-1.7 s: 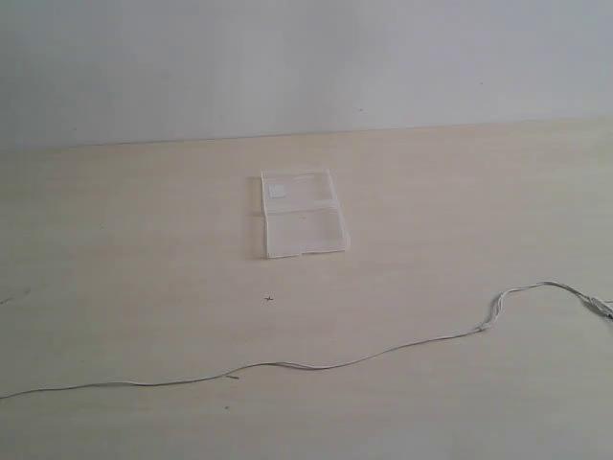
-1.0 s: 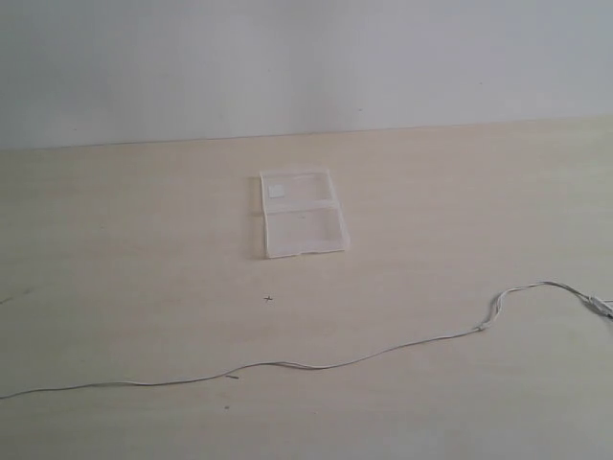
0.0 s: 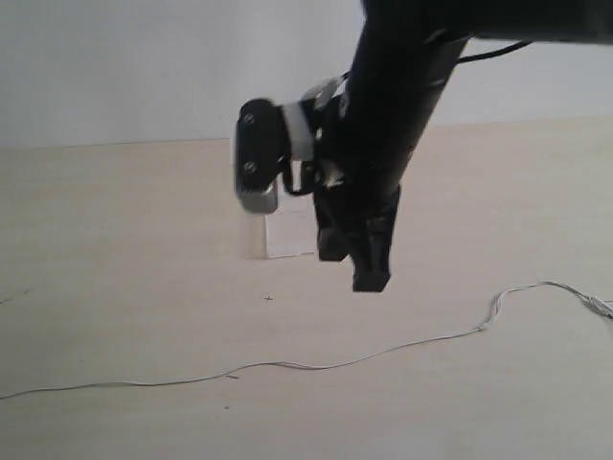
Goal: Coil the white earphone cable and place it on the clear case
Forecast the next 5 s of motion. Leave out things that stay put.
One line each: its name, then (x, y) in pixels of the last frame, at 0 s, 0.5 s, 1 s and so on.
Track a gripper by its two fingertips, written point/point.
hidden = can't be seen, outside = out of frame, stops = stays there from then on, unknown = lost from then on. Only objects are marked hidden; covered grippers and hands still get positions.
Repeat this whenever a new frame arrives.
white earphone cable: (326, 356) (326, 356) (326, 356) (326, 356) (326, 356) (326, 355) (316, 322) (293, 242) (298, 177) (328, 171) (314, 164)
robot's right gripper: (327, 255)/(327, 254) (294, 329)/(295, 314) (290, 378)/(292, 343) (285, 386)/(288, 352) (286, 378)/(290, 345) (288, 370)/(292, 350) (281, 302)/(281, 300) outside outside outside outside

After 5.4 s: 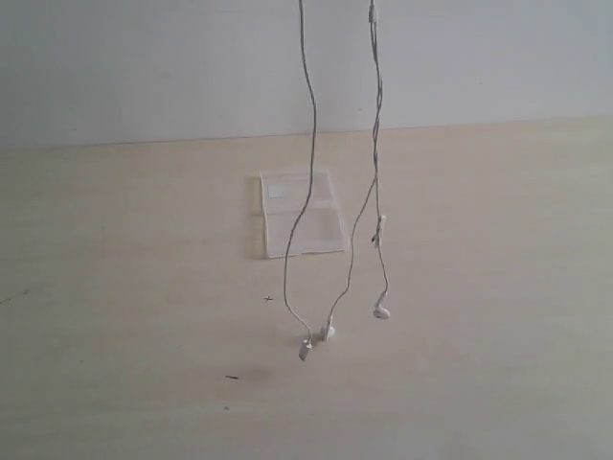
white earphone cable: (341, 168) (317, 168) (324, 168) (330, 169) (313, 165) (337, 168) (324, 173) (327, 166) stops
robot's left gripper: outside (47, 172)/(48, 173) (195, 189)/(238, 202) (258, 145)/(324, 170) (265, 143)/(331, 175) (284, 134)/(350, 167) (303, 115)/(371, 146) (315, 162)/(365, 188) (319, 146)/(370, 172) (328, 142)/(364, 160) (345, 149)/(347, 150)

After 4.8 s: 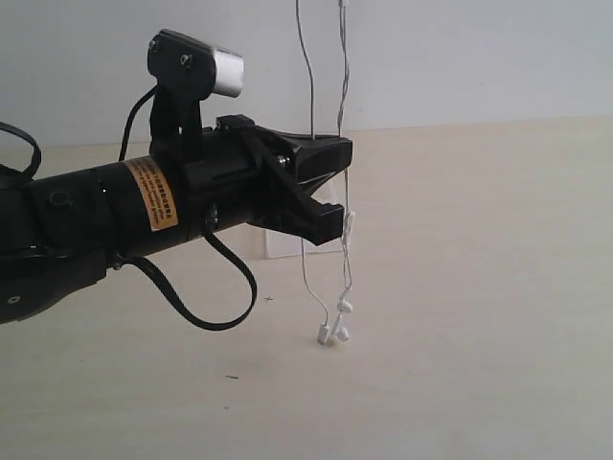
white earphone cable: (327, 167) (321, 163) (347, 139) (373, 160) (347, 176) (310, 176) (249, 162) (229, 147) (230, 171) (219, 164) (231, 165)
robot's left gripper: (345, 149)/(347, 150) (339, 143)/(341, 144) (349, 96)/(351, 96) (354, 88)/(356, 88) (327, 56)/(329, 56) (309, 34)/(311, 34) (254, 18)/(256, 18) (224, 45)/(227, 45) (221, 48)/(224, 49) (210, 60)/(212, 61) (225, 44)/(227, 45)
robot's right gripper: outside outside outside (584, 109)/(585, 107) (457, 211)/(512, 173) (497, 313)/(562, 249) (386, 268)/(452, 214) (324, 248)/(406, 212) (272, 253)/(343, 205) (238, 273)/(308, 223) (240, 279)/(307, 233)

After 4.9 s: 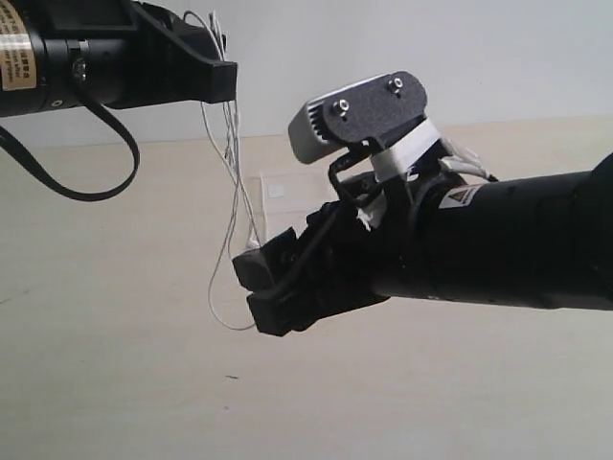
white earphone cable: (234, 168) (222, 153) (241, 182) (217, 166) (204, 165) (195, 172) (186, 187) (198, 166) (210, 152) (223, 149) (229, 149)
robot's left gripper: (222, 47)/(224, 48) (239, 38)/(241, 39) (252, 77)/(254, 78) (236, 50)/(238, 51) (236, 58)/(237, 59) (207, 76)/(208, 77) (211, 70)/(212, 71) (235, 77)/(236, 78) (223, 38)/(224, 39) (243, 39)/(244, 40) (255, 29)/(256, 29)
robot's right gripper: (238, 274)/(308, 233) (228, 220)/(297, 177) (217, 225)/(284, 177) (215, 233)/(280, 182) (217, 226)/(282, 175) (209, 255)/(276, 198) (202, 254)/(285, 183) (202, 252)/(285, 184) (202, 242)/(289, 180) (184, 213)/(274, 155) (187, 214)/(276, 157)

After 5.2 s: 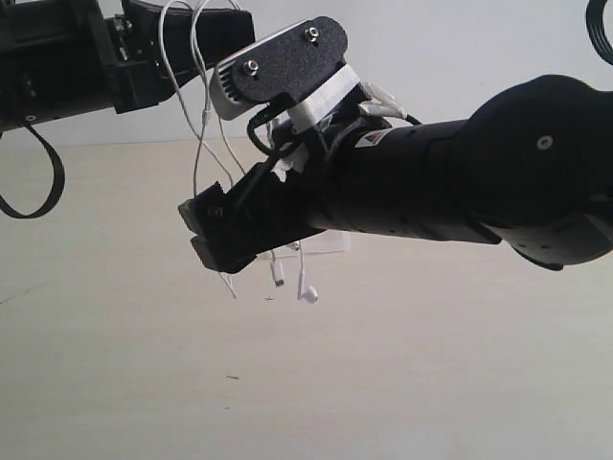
white earphone cable: (232, 149) (238, 149) (239, 144) (245, 146) (244, 139) (242, 132) (240, 128) (241, 125) (249, 112) (259, 91) (257, 74)
robot's left gripper: (256, 27)/(257, 28) (276, 31)/(277, 32) (274, 30)/(275, 30) (271, 22)/(273, 22) outside (268, 0)/(270, 1) outside outside outside (253, 70)/(255, 71) (251, 100)/(264, 107)
robot's right gripper: (187, 216)/(275, 158) (201, 206)/(264, 165) (204, 204)/(262, 167) (204, 204)/(262, 168) (204, 203)/(263, 168) (205, 201)/(263, 167) (217, 190)/(257, 167) (234, 180)/(242, 175) (255, 141)/(256, 140) (327, 50)/(328, 49) (288, 25)/(290, 23)

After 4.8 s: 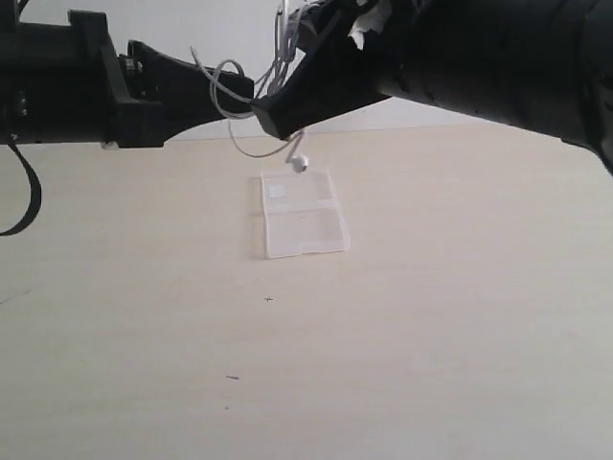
white earphone cable: (263, 84) (247, 57) (263, 62) (277, 62) (270, 52) (200, 114) (217, 183) (305, 168) (300, 180) (298, 181) (299, 169)
robot's left gripper: (256, 93)/(257, 94) (241, 101)/(276, 116) (219, 151)/(256, 168) (176, 231)/(189, 236) (146, 260)/(147, 260) (144, 261)/(145, 262) (106, 300)/(107, 300) (110, 303)/(111, 303) (120, 309)/(121, 309) (128, 313)/(128, 313) (129, 314)/(130, 314)
robot's right gripper: (292, 30)/(293, 29) (296, 16)/(298, 15) outside (346, 10)/(347, 9) (335, 21)/(337, 20) (151, 51)/(153, 50) (288, 169)/(289, 168) (304, 129)/(305, 129) (293, 131)/(294, 131) (308, 172)/(309, 172) (299, 120)/(300, 121)

